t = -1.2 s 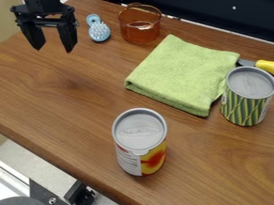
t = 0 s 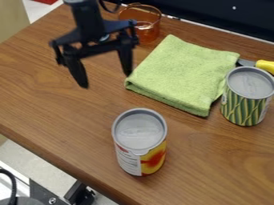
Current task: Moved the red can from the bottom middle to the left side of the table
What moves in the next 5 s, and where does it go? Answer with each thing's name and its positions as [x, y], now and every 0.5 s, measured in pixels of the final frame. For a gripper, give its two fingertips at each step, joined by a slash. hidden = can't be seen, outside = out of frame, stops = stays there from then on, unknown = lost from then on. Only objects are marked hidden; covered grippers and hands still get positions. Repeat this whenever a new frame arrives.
red and yellow can: [140, 142] [140, 142] [140, 142] [134, 134] [129, 127] [124, 120] [110, 105] [95, 89] [80, 72] [76, 63] [77, 56]
black robot gripper: [85, 87]/[128, 75] [115, 113]/[160, 94] [145, 134]/[181, 104] [138, 136]/[175, 109] [132, 139]/[168, 115] [126, 142]/[162, 120] [109, 129]/[145, 109] [90, 112]/[125, 94] [71, 95]/[105, 80] [62, 82]/[97, 71] [57, 73]/[93, 68]

